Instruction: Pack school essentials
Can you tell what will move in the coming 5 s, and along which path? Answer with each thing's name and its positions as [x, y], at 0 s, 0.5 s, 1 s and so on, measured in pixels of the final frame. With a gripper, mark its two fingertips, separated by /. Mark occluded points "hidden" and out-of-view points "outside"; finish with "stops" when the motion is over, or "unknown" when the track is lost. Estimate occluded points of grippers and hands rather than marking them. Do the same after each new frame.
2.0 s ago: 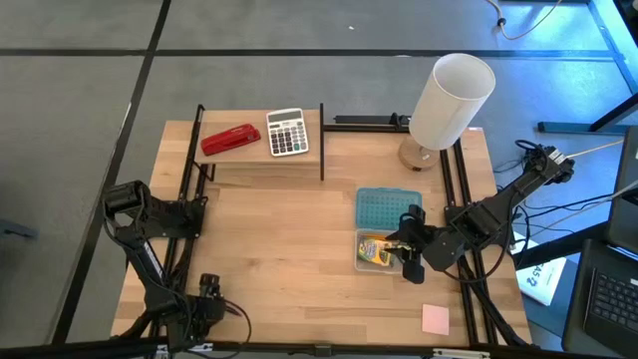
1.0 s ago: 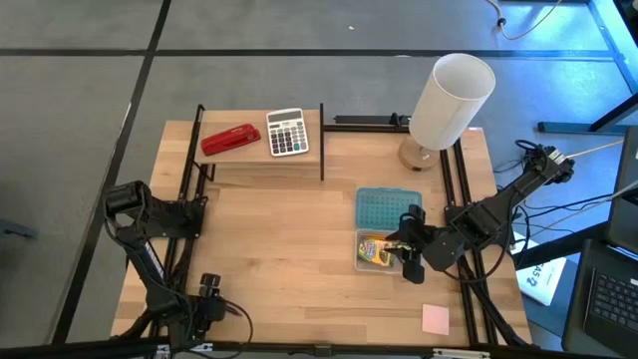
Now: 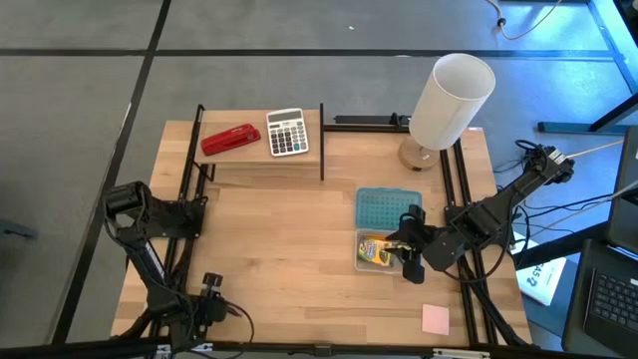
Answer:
dark pen: hidden hidden [228, 313] [235, 308] [242, 303] [254, 296] [269, 290] [274, 285] stops
robot's left gripper: [223, 301]/[222, 307] [224, 304]/[223, 309] [224, 305]/[223, 310] [225, 307]/[225, 309] [230, 304]/[230, 307] [244, 294]/[244, 297] [261, 289]/[261, 291] [265, 284]/[265, 286] stops
robot's right gripper: [385, 250]/[386, 240] [385, 250]/[386, 240] [385, 250]/[386, 240] [385, 250]/[386, 240] [385, 250]/[386, 240] [385, 250]/[386, 240] [386, 254]/[386, 243] [403, 257]/[406, 249] [427, 254]/[434, 249] [430, 256]/[437, 251] [419, 253]/[425, 248]

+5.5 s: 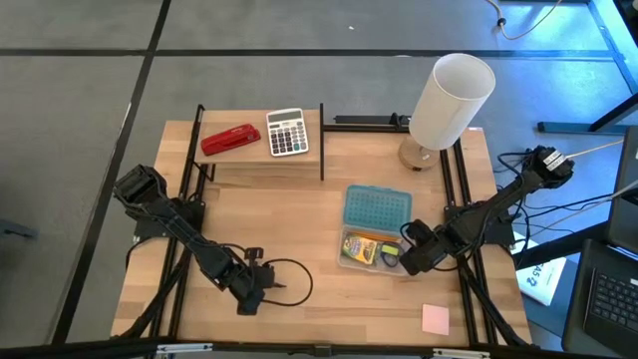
dark pen: [274, 285] [284, 288] [304, 267] [330, 246] [349, 239] [360, 247] [369, 254] [367, 257] [365, 260] stops
robot's left gripper: [266, 284]/[265, 286] [275, 286]/[275, 288] [294, 266]/[293, 269] [320, 244]/[320, 247] [343, 238]/[343, 240] [363, 248]/[363, 251] [367, 257]/[367, 259] stops
robot's right gripper: [409, 257]/[415, 252] [405, 258]/[410, 252] [399, 254]/[404, 247] [398, 252]/[402, 243] [400, 250]/[403, 241] stops

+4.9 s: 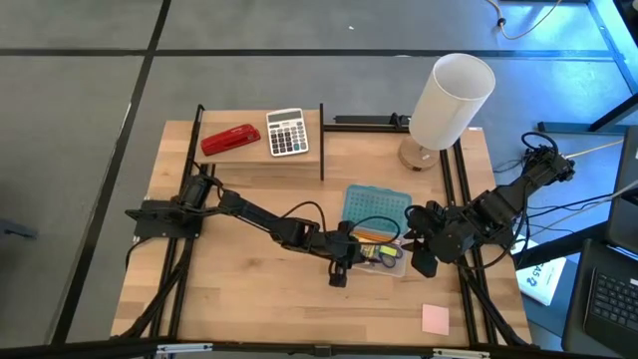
robot's left gripper: [363, 259]/[363, 262] [362, 258]/[362, 263] [363, 251]/[362, 261] [346, 241]/[346, 251] [317, 240]/[319, 251] [287, 235]/[291, 246] [280, 234]/[283, 245] [291, 253]/[288, 265] [302, 260]/[300, 272] [308, 255]/[305, 268] [312, 259]/[308, 272]
robot's right gripper: [402, 248]/[404, 239] [402, 248]/[404, 239] [402, 248]/[404, 239] [401, 249]/[404, 239] [401, 250]/[404, 241] [407, 263]/[410, 254] [427, 287]/[434, 284] [429, 292]/[434, 290] [436, 296]/[442, 292] [440, 297]/[450, 291] [436, 302]/[445, 296]

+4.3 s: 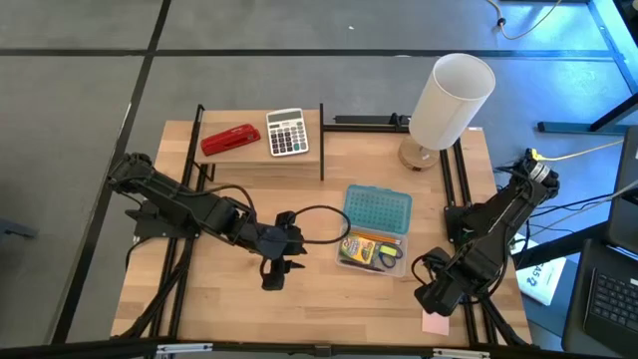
robot's right gripper: [441, 296]/[451, 290] [438, 299]/[448, 293] [434, 305]/[443, 299] [431, 297]/[442, 294] [433, 294]/[449, 292] [429, 294]/[453, 291] [426, 297]/[451, 293] [424, 304]/[449, 302] [426, 313]/[451, 315] [425, 326]/[446, 316] [435, 334]/[455, 321]

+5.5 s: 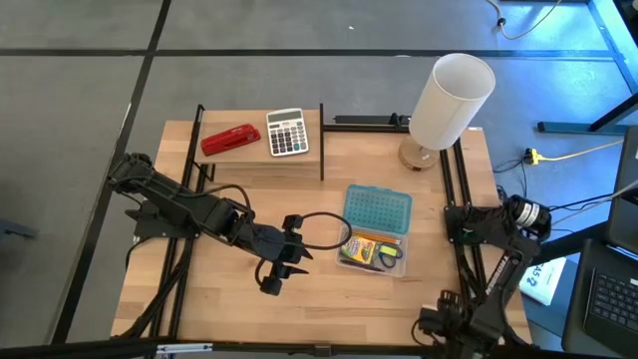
robot's right gripper: [434, 342]/[439, 317] [439, 336]/[439, 310] [435, 332]/[436, 307] [434, 331]/[434, 307] [432, 330]/[433, 305] [432, 328]/[432, 306] [429, 326]/[431, 306] [429, 325]/[431, 305] [427, 323]/[430, 303] [426, 320]/[432, 297] [426, 323]/[434, 297]

